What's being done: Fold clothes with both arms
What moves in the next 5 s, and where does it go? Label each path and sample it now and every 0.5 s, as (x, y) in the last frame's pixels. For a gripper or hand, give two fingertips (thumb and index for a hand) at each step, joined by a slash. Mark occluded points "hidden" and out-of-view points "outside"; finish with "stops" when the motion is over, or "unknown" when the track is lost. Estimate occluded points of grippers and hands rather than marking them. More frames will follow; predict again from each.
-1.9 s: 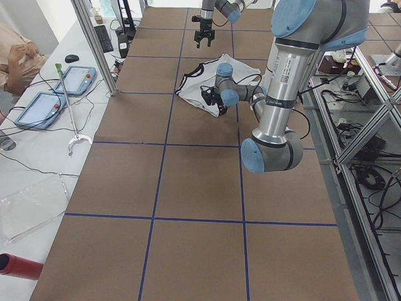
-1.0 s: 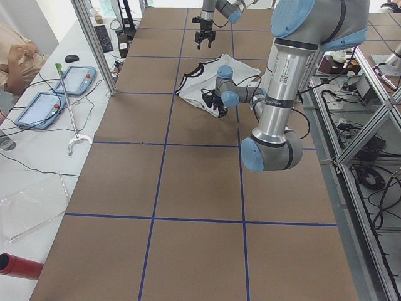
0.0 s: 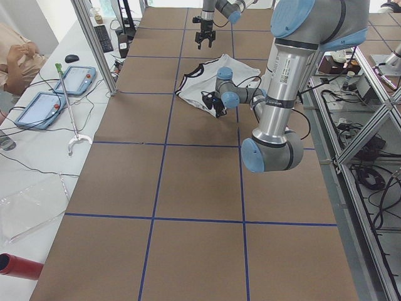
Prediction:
grey T-shirt with black trim: (217, 84) (211, 88) (205, 92) (199, 94) (194, 95) (189, 96) stops
robot's left gripper: (217, 117)/(217, 116) (210, 113)/(210, 113) (182, 112)/(182, 112) (152, 110)/(152, 110) (141, 105)/(141, 105) (148, 107)/(147, 97) (160, 114)/(160, 99) (162, 120)/(161, 105) (162, 120)/(162, 105) (162, 118)/(162, 103) (163, 117)/(163, 102)
robot's right gripper: (199, 50)/(209, 48) (199, 49)/(209, 48) (199, 49)/(209, 47) (197, 49)/(207, 47) (191, 52)/(202, 51) (196, 63)/(204, 60) (208, 74)/(212, 68) (214, 84)/(214, 75) (218, 88)/(217, 77) (221, 85)/(220, 74) (227, 80)/(225, 70)

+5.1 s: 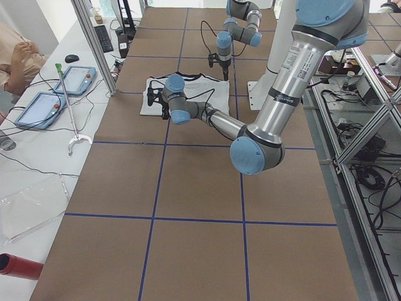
robot's left gripper: (163, 117)/(163, 101) (163, 117)/(163, 102) (163, 116)/(163, 101) (163, 114)/(163, 99) (164, 112)/(164, 97) (165, 112)/(164, 96) (165, 113)/(164, 98) (165, 114)/(165, 98) (185, 108)/(182, 93) (214, 113)/(208, 99) (229, 114)/(222, 103)
robot's right gripper: (226, 81)/(225, 70) (221, 85)/(226, 77) (217, 84)/(225, 78) (219, 82)/(227, 78) (219, 82)/(228, 79) (223, 84)/(233, 80) (224, 85)/(232, 82) (226, 83)/(226, 83) (227, 79)/(227, 79) stops

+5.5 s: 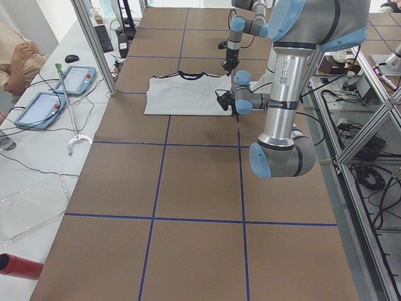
robot's left gripper: (232, 115)/(226, 107) (230, 116)/(226, 110) (230, 109)/(229, 109) (236, 95)/(236, 94) (228, 84)/(228, 83) (206, 86)/(206, 86) (184, 96)/(184, 95) (169, 105)/(169, 104) (150, 114)/(149, 102) (143, 118)/(146, 104) (138, 125)/(146, 111)
robot's right gripper: (228, 76)/(229, 76) (228, 76)/(229, 76) (228, 76)/(229, 76) (237, 71)/(237, 71) (224, 59)/(225, 59) (198, 59)/(199, 59) (184, 67)/(185, 67) (172, 73)/(174, 72) (150, 62)/(159, 60) (148, 45)/(157, 42) (161, 26)/(166, 22)

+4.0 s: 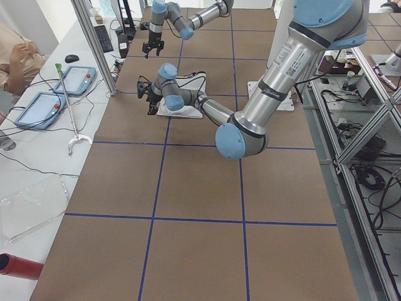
robot's left gripper: (150, 114)/(149, 102) (143, 118)/(146, 104) (138, 125)/(146, 111) (129, 153)/(143, 139) (132, 184)/(147, 168) (143, 198)/(156, 179) (143, 200)/(156, 181) (147, 203)/(160, 183) stops
robot's right gripper: (149, 62)/(158, 60) (149, 45)/(157, 41) (161, 26)/(166, 21) (172, 10)/(174, 4) (185, 8)/(186, 2) (192, 8)/(192, 2) (192, 9)/(192, 3) stops

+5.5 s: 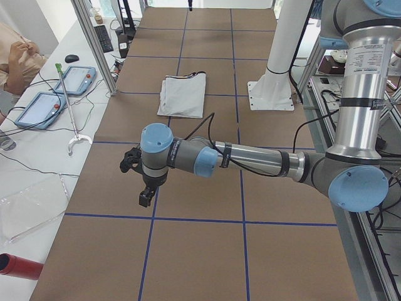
reacher stick with green handle: (71, 112) (71, 112) (71, 112) (71, 112) (71, 112) (71, 112) (71, 112) (71, 112) (71, 112) (69, 109) (66, 105)
hand on the left: (23, 43)/(28, 46) (10, 24)/(13, 24) (2, 15)/(5, 13) (6, 27)/(7, 24) (9, 40)/(10, 36) (22, 51)/(26, 52) (36, 59)/(43, 65) (49, 64)/(56, 72) (51, 64)/(59, 73) (49, 62)/(55, 71) (48, 60)/(51, 70)
hand on the right: (28, 44)/(30, 50) (27, 45)/(27, 51) (26, 45)/(26, 51) (26, 45)/(26, 51) (26, 46)/(26, 52) (26, 46)/(26, 52) (25, 46)/(25, 52) (25, 47)/(23, 53) (24, 47)/(23, 54) (25, 47)/(24, 53) (27, 46)/(26, 52)

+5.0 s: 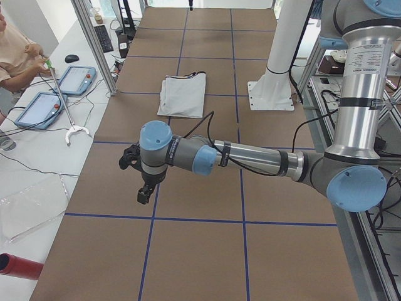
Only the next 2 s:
hand on the right: (27, 46)/(26, 52) (38, 48)/(37, 54) (42, 49)/(41, 56) (46, 51)/(44, 57) (48, 51)/(46, 58)

